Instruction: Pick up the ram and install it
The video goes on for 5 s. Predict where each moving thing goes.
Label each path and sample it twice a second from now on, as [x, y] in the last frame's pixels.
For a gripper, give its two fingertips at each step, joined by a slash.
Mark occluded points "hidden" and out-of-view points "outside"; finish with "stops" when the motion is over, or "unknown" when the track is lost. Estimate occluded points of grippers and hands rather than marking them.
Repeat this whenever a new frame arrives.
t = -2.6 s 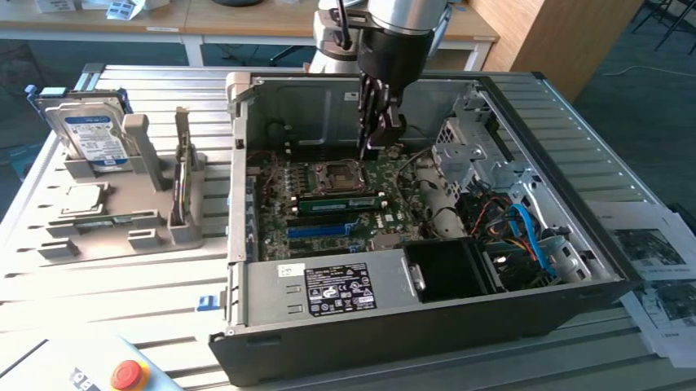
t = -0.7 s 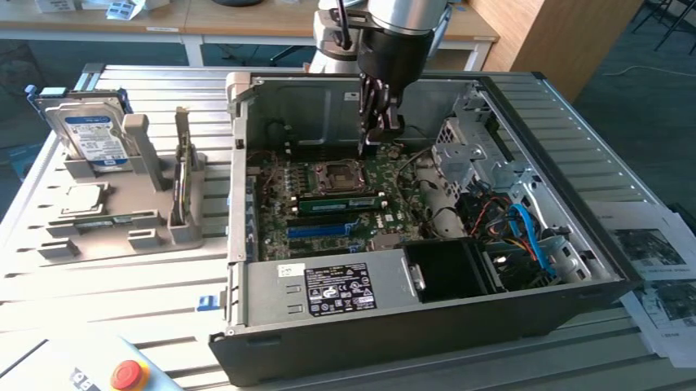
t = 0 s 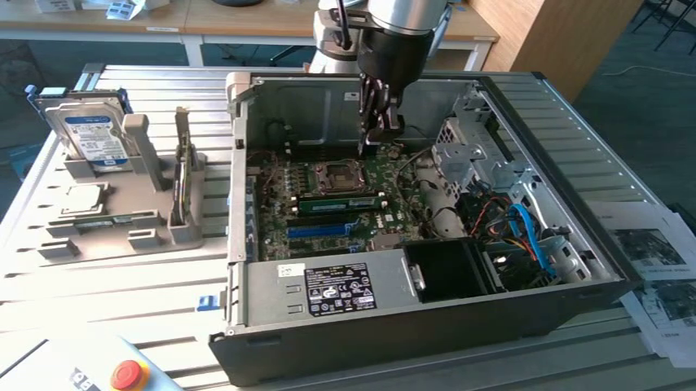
gripper: [367, 152]/[367, 152] [367, 152]/[367, 152] [369, 152]/[369, 152] [370, 152]/[370, 152] [371, 152]/[371, 152] [381, 152]/[381, 152] [390, 152]/[390, 152] [390, 152]/[391, 152] [390, 156]/[390, 156] [388, 160]/[388, 161] [387, 165]/[387, 165]

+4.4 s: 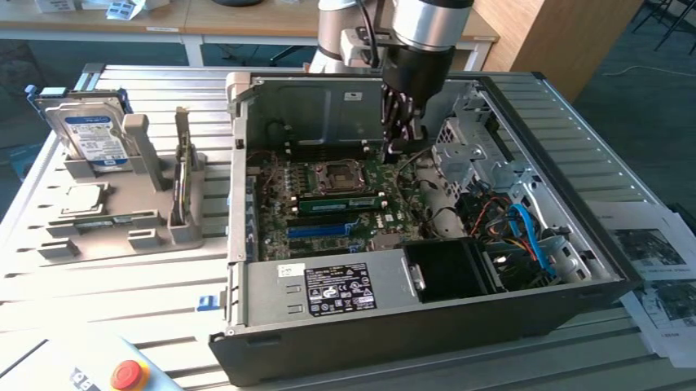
gripper: [389, 160]/[389, 160] [387, 164]/[387, 164] [386, 169]/[386, 169] [385, 173]/[385, 173] [384, 177]/[384, 177] [383, 181]/[383, 181] [382, 183]/[382, 183] [381, 186]/[381, 186] [381, 189]/[381, 189] stops

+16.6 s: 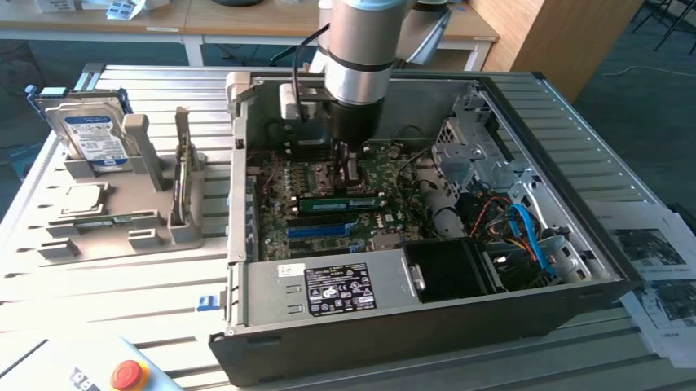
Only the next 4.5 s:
gripper: [339, 192]/[339, 192] [327, 193]/[328, 193] [319, 193]/[319, 193] stops

